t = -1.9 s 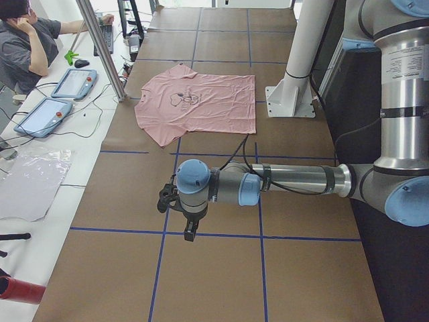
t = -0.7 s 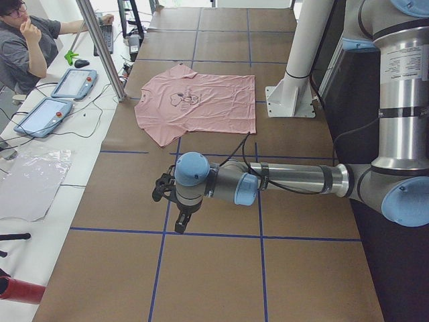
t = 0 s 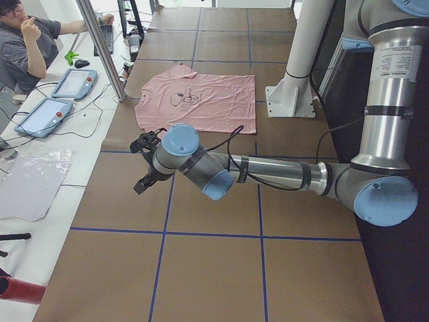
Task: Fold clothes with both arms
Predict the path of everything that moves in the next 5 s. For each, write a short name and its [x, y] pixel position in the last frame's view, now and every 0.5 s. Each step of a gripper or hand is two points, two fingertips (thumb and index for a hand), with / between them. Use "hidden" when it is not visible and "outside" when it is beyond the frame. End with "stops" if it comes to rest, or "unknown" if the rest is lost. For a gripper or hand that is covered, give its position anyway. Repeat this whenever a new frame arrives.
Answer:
hand on the left: [25, 22]/[34, 17] [16, 25]/[20, 20] [7, 27]/[6, 23] [5, 28]/[2, 25] [10, 27]/[5, 28] [12, 27]/[7, 30] [11, 27]/[6, 32] [10, 27]/[4, 32] [10, 27]/[3, 32] [9, 26]/[3, 30] [9, 24]/[3, 26]
robot's right gripper: [203, 2]/outside [188, 15]/[187, 11] [177, 42]/[179, 37] [178, 59]/[178, 55] [179, 64]/[180, 59] [180, 65]/[180, 60] [180, 67]/[180, 63] [180, 68]/[180, 64] [180, 67]/[180, 64] [177, 66]/[177, 66] [172, 71]/[172, 71]

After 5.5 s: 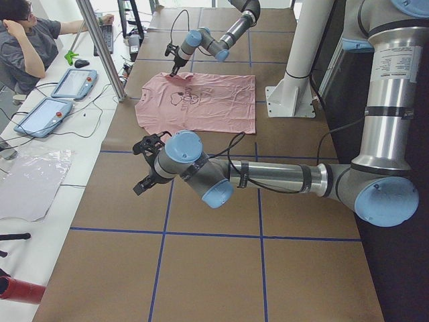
robot's left gripper: [141, 190]/[161, 176] [141, 190]/[161, 176] [143, 178]/[160, 162] [147, 155]/[158, 140] [154, 146]/[157, 136] [160, 145]/[162, 137] [162, 148]/[164, 141] [162, 148]/[164, 142] [162, 141]/[162, 141] [164, 124]/[164, 124] [172, 107]/[172, 107]
robot's right gripper: [171, 78]/[171, 78] [169, 82]/[171, 77] [169, 65]/[170, 57] [180, 35]/[178, 28] [186, 27]/[183, 21] stops

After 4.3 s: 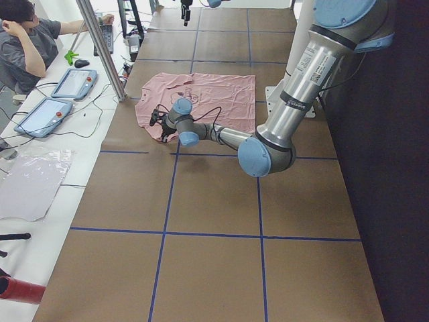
hand on the left: [7, 23]/[2, 23] [7, 22]/[3, 23] [8, 22]/[4, 23] [8, 22]/[4, 23] [11, 21]/[7, 22] [14, 21]/[10, 21] [17, 20]/[13, 21] [28, 21]/[27, 21] [40, 22]/[42, 21] [45, 22]/[49, 21] [30, 22]/[30, 21]
robot's left gripper: [162, 134]/[162, 134] [170, 113]/[170, 113] [172, 108]/[172, 107] [173, 109]/[175, 99] [190, 108]/[194, 95] [224, 109]/[227, 95] [247, 124]/[246, 111] [249, 132]/[249, 124] [250, 134]/[250, 128] stops
robot's right gripper: [186, 27]/[183, 21] [186, 27]/[183, 21] [186, 27]/[183, 21] [186, 30]/[185, 24] [204, 40]/[204, 35] [233, 56]/[233, 50] [249, 63]/[249, 57] stops

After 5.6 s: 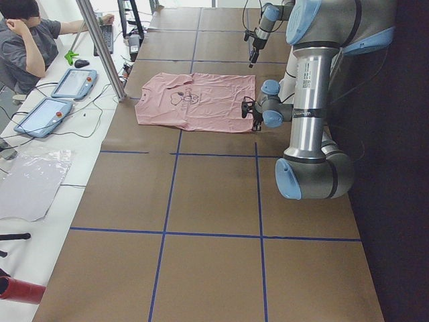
pink T-shirt: [197, 103] [197, 103] [197, 103] [197, 103] [197, 103] [197, 102] [203, 100] [208, 97] [205, 99] [201, 101] [198, 103]
hand on the left: [12, 21]/[7, 22] [16, 21]/[13, 20] [20, 21]/[20, 17] [22, 21]/[23, 17] [28, 22]/[29, 19] [41, 26]/[41, 24] [57, 37]/[58, 37] [74, 47]/[76, 51] [76, 48]/[79, 52] stops
robot's left gripper: [253, 130]/[253, 130] [254, 129]/[254, 129] [254, 128]/[254, 128] [254, 128]/[254, 128] [254, 128]/[254, 128] [254, 128]/[254, 128] [255, 122]/[255, 122] [266, 93]/[266, 93] [251, 80]/[251, 80] [207, 92]/[207, 92] [184, 105]/[184, 105]
robot's right gripper: [250, 67]/[250, 61] [250, 73]/[251, 68] [250, 77]/[251, 73] [250, 78]/[250, 74] [250, 79]/[250, 75] [250, 77]/[250, 77] [251, 74]/[251, 74] [258, 51]/[258, 51] [253, 39]/[253, 39] [217, 45]/[217, 45] [191, 57]/[191, 57]

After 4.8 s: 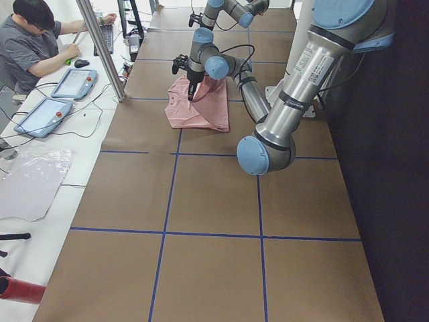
robot's left gripper: [192, 99]/[192, 99] [174, 115]/[174, 114] [168, 127]/[168, 127] [168, 126]/[171, 119] [185, 121]/[191, 108] [212, 128]/[213, 117] [218, 132]/[219, 126] [221, 132]/[222, 127] [224, 132]/[224, 127] [225, 129]/[225, 128] [217, 131]/[217, 131]
robot's right gripper: [200, 51]/[200, 51] [181, 65]/[181, 65] [178, 72]/[178, 72] [178, 75]/[179, 70] [180, 64]/[180, 57] stops

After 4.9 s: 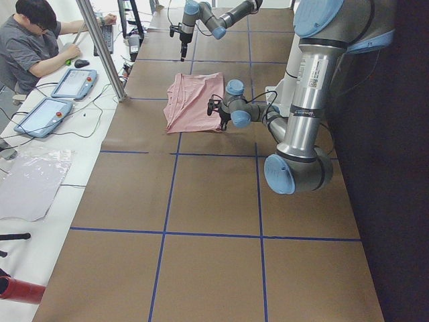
pink T-shirt: [195, 104] [186, 112] [181, 117] [175, 121] [172, 123] [172, 123] [172, 123] [172, 123] [177, 120] [184, 113] [191, 107]
robot's left gripper: [219, 130]/[219, 130] [188, 147]/[188, 147] [141, 150]/[141, 150] [131, 152]/[134, 149] [132, 149]/[141, 138] [132, 149]/[142, 138] [132, 148]/[142, 137] [133, 148]/[142, 137] [133, 148]/[142, 137] [133, 147]/[143, 136] [135, 145]/[144, 134]
robot's right gripper: [182, 62]/[182, 54] [183, 62]/[183, 55] [182, 63]/[183, 56] [183, 68]/[184, 60] [180, 86]/[182, 81] [183, 97]/[184, 93] [185, 99]/[186, 95] [186, 99]/[187, 97] [187, 98]/[187, 98] [190, 95]/[190, 95] [211, 85]/[211, 85]

